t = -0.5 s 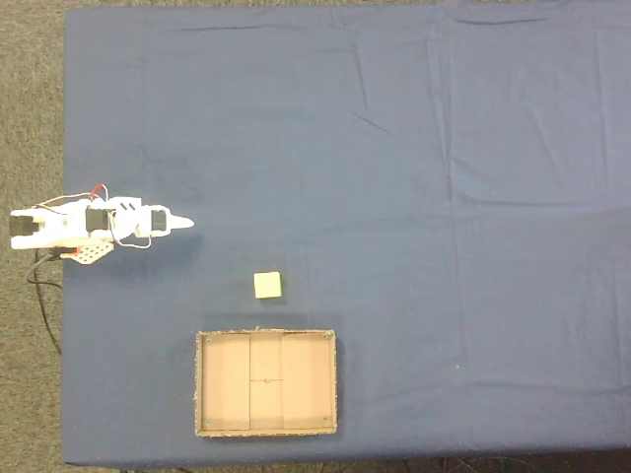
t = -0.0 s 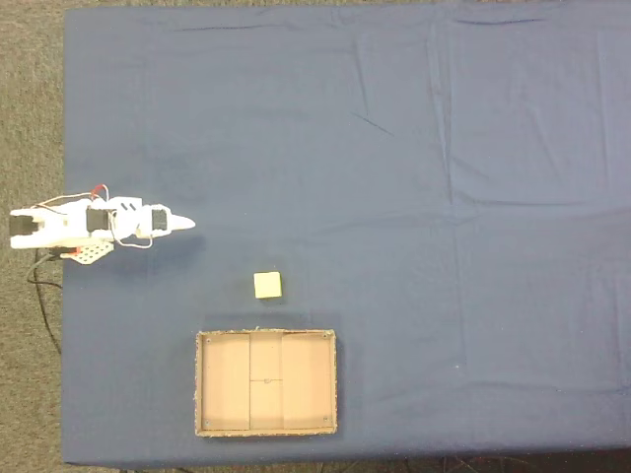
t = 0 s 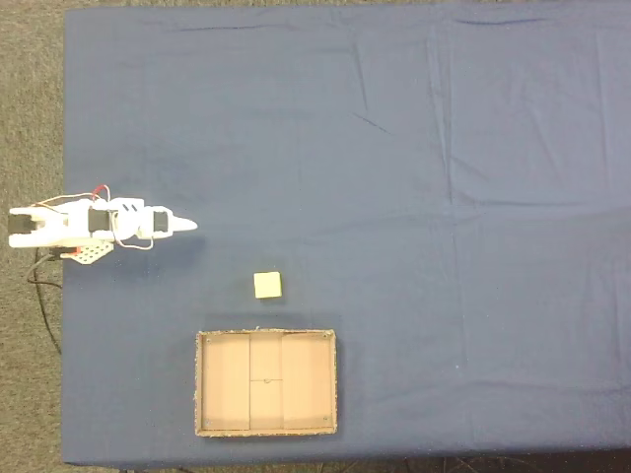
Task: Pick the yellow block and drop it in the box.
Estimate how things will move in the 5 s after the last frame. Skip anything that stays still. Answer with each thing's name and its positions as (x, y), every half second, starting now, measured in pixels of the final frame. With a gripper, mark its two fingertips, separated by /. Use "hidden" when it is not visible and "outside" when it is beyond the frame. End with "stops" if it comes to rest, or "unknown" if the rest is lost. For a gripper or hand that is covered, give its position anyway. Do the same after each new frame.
yellow block: (267, 285) (267, 285) (267, 285) (267, 285) (262, 288) (240, 321) (249, 363) (258, 375) stops
gripper: (196, 226)/(197, 226) (226, 270)/(258, 265) (248, 296)/(284, 293) (255, 291)/(288, 285) (255, 290)/(273, 287) (229, 325)/(245, 326) (238, 372)/(255, 376) (233, 351)/(259, 358) (194, 220)/(194, 220) stops

